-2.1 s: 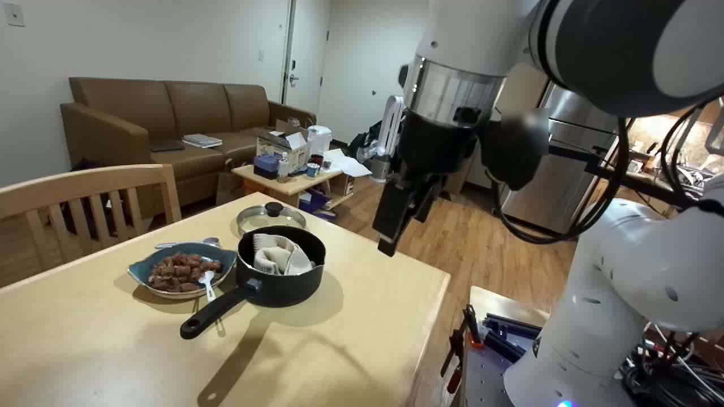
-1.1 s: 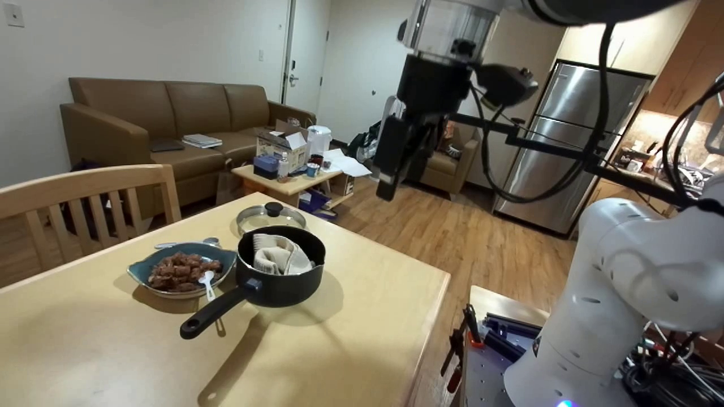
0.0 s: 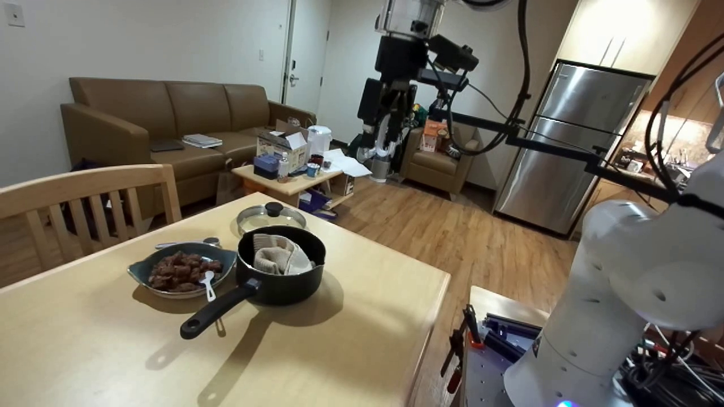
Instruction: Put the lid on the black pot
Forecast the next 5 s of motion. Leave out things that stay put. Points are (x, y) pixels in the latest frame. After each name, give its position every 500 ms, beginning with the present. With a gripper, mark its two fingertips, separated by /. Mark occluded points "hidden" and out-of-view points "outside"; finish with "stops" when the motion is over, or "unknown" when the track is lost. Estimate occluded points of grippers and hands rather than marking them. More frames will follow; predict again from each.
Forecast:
gripper: (391, 140)/(368, 146) (385, 127)/(360, 128) (385, 131)/(363, 134) (379, 136)/(359, 143) (349, 139)/(329, 146) (338, 162)/(319, 171) (316, 165)/(300, 177) (303, 186)/(290, 199) (285, 186)/(272, 199) (271, 190)/(257, 205) (276, 198)/(263, 212)

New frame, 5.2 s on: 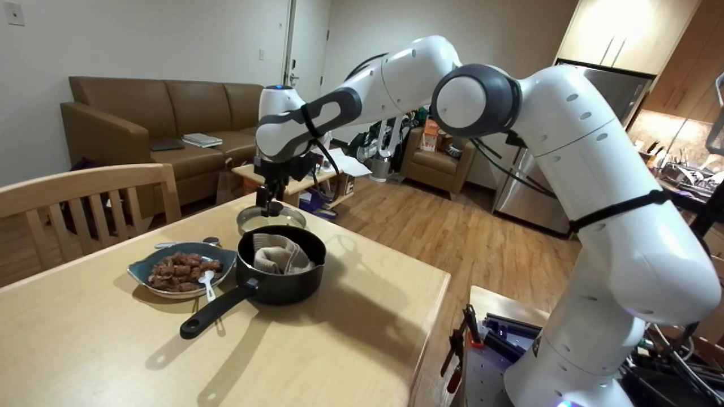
glass lid with black knob: (271, 220) (271, 220) (271, 220) (271, 220) (271, 220) (271, 220) (270, 220) (270, 220) (262, 206) (260, 190) (261, 202)
gripper: (280, 201)/(266, 216) (283, 201)/(269, 216) (281, 203)/(265, 214) (282, 201)/(266, 210) (285, 206)/(269, 216) (278, 209)/(265, 219) (275, 210)/(266, 217) (275, 210)/(266, 217) (269, 192)/(259, 199) (265, 175)/(255, 182) (258, 166)/(249, 175)

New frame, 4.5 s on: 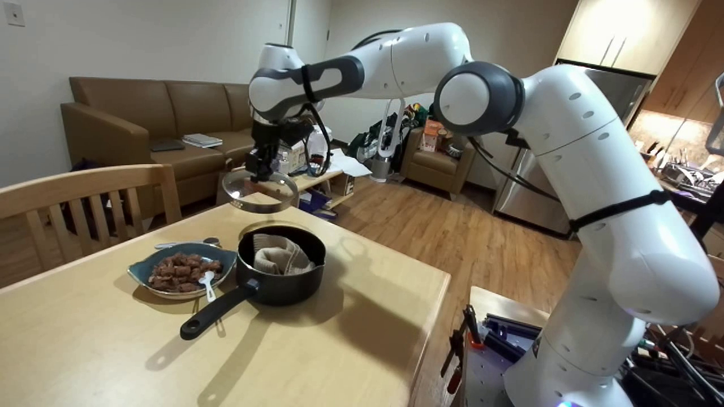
glass lid with black knob: (260, 189) (261, 203) (261, 218) (263, 232) (272, 247) (281, 246) (290, 244) (290, 245) (288, 247) stops
gripper: (265, 174)/(255, 181) (257, 167)/(249, 175) (259, 184)/(251, 193) (263, 214)/(259, 225) (272, 226)/(269, 239) (284, 223)/(282, 236) (292, 221)/(289, 235) (287, 221)/(284, 235) (284, 229)/(282, 242) stops

